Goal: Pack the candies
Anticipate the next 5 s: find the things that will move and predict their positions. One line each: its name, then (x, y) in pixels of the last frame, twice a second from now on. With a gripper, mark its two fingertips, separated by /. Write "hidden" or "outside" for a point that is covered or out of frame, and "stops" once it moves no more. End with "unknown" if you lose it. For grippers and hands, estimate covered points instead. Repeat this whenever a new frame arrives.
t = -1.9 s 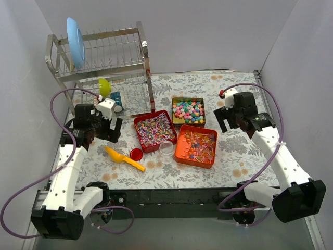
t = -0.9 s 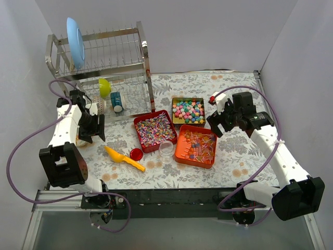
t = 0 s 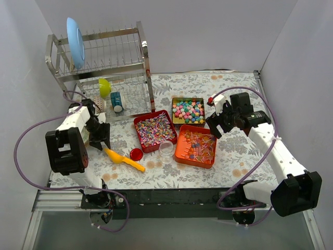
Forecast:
yellow plastic scoop: (123, 159) (118, 165) (117, 163) (131, 124) (142, 108) (144, 104) (145, 105) (152, 108) (193, 119) (214, 132) (211, 131)
robot's left gripper: (102, 150)/(110, 148) (106, 152)/(109, 151) (109, 147)/(110, 147) (119, 107)/(120, 108) (124, 97)/(124, 97) (125, 94)/(126, 93) (126, 95)/(127, 94) (125, 101)/(130, 96) (135, 123)/(140, 125) (144, 130)/(145, 131) (144, 133)/(145, 133)
robot's right gripper: (211, 132)/(223, 120) (211, 133)/(222, 121) (211, 131)/(223, 119) (201, 115)/(212, 100) (169, 115)/(175, 97) (153, 123)/(156, 105) (152, 116)/(156, 104) (162, 110)/(163, 105) (208, 117)/(209, 112) (227, 131)/(226, 126) (226, 124)/(225, 120)

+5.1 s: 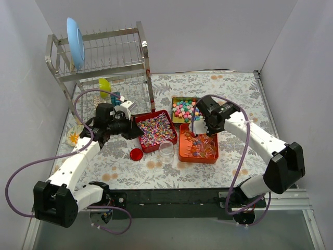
yellow plastic scoop: (210, 131) (203, 135) (207, 132) (208, 133) (206, 133) (206, 134) (206, 137) (204, 140) (202, 143) (201, 147) (197, 149)
robot's left gripper: (144, 133)/(144, 133) (143, 135)/(144, 135) (145, 136)/(145, 136) (146, 142)/(146, 143) (146, 149)/(147, 149) (147, 149)/(147, 149) (146, 149)/(147, 149) (146, 149)/(147, 149) (147, 144)/(148, 144) (145, 141)/(145, 141) (144, 138)/(144, 138)
robot's right gripper: (226, 125)/(225, 121) (215, 132)/(213, 128) (223, 125)/(221, 121) (225, 131)/(223, 127) (220, 132)/(218, 128) (219, 133)/(217, 129) (219, 133)/(217, 129) (217, 136)/(215, 132) (210, 138)/(209, 134) (214, 142)/(213, 138) (206, 146)/(204, 143)

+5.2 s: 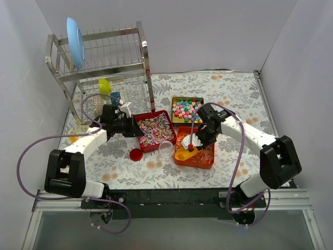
yellow plastic scoop: (192, 149) (191, 135) (188, 122) (182, 126) (182, 128) (182, 128) (181, 128) (176, 125) (172, 123) (171, 123) (173, 126)
robot's left gripper: (144, 134)/(144, 134) (144, 132)/(145, 132) (144, 131)/(145, 131) (144, 128)/(144, 129) (143, 126)/(143, 126) (142, 123)/(143, 123) (142, 124)/(143, 124) (148, 125)/(150, 125) (153, 123)/(157, 123) (158, 124)/(159, 124) (159, 132)/(159, 132)
robot's right gripper: (203, 145)/(201, 142) (212, 141)/(210, 137) (204, 118)/(202, 114) (197, 121)/(194, 117) (197, 121)/(194, 117) (195, 123)/(192, 119) (196, 120)/(193, 116) (203, 126)/(200, 122) (189, 120)/(187, 116) (183, 118)/(182, 113) (189, 118)/(191, 104)

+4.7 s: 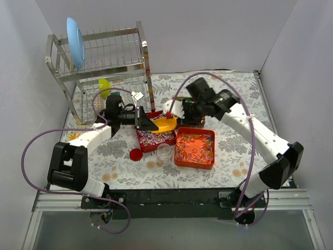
yellow plastic scoop: (171, 124) (173, 126) (174, 127) (173, 126) (172, 125) (173, 116) (175, 112) (167, 115) (161, 116) (153, 125) (149, 127)
robot's left gripper: (158, 129)/(159, 129) (159, 132)/(159, 132) (159, 132)/(159, 132) (159, 131)/(159, 130) (159, 129)/(159, 129) (155, 128)/(157, 124) (141, 137)/(146, 132) (139, 138)/(143, 133) (132, 138)/(132, 138) (136, 143)/(137, 143) (137, 142)/(137, 142)
robot's right gripper: (186, 122)/(185, 114) (186, 118)/(188, 102) (184, 124)/(183, 112) (186, 127)/(184, 116) (183, 129)/(182, 121) (184, 123)/(183, 118) (186, 107)/(184, 103) (174, 111)/(171, 108) (173, 105)/(170, 103) (166, 114)/(163, 111) (160, 119)/(157, 117)

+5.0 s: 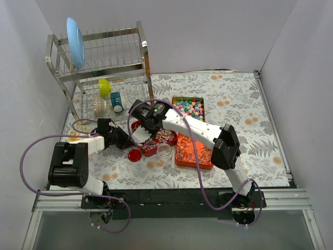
yellow plastic scoop: (149, 127) (155, 124) (156, 128) (155, 127) (159, 131) (162, 134) (162, 135) (161, 134) (165, 131) (171, 125) (176, 132)
robot's left gripper: (137, 142)/(137, 142) (137, 141)/(138, 141) (137, 142)/(138, 141) (138, 142)/(138, 141) (139, 141)/(140, 140) (140, 140)/(140, 139) (138, 139)/(139, 138) (137, 133)/(138, 131) (133, 135)/(136, 132) stops
robot's right gripper: (161, 119)/(157, 117) (168, 115)/(164, 112) (165, 122)/(162, 119) (167, 117)/(164, 115) (172, 123)/(169, 120) (169, 130)/(166, 127) (168, 134)/(166, 131) (170, 132)/(168, 129) (176, 130)/(174, 126) (180, 119)/(179, 114) (191, 127)/(189, 123)

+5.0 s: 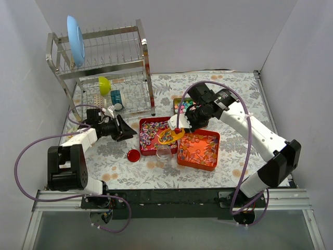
yellow plastic scoop: (176, 133) (176, 139) (177, 138) (175, 142) (175, 133) (164, 125) (158, 120) (173, 121) (172, 126) (169, 128) (165, 128)
robot's left gripper: (133, 136)/(136, 133) (132, 136)/(136, 132) (131, 136)/(136, 132) (132, 136)/(136, 132) (133, 135)/(135, 133) (138, 131)/(139, 131) (140, 129)/(140, 128) (134, 131)/(134, 130) (135, 141)/(135, 141) (143, 144)/(143, 143) (144, 142)/(145, 141)
robot's right gripper: (192, 128)/(190, 123) (193, 133)/(190, 129) (193, 130)/(190, 126) (189, 130)/(186, 126) (190, 127)/(187, 123) (182, 117)/(180, 113) (159, 117)/(157, 112) (179, 117)/(178, 112) (177, 125)/(176, 120) (173, 126)/(173, 122) (175, 125)/(173, 121)

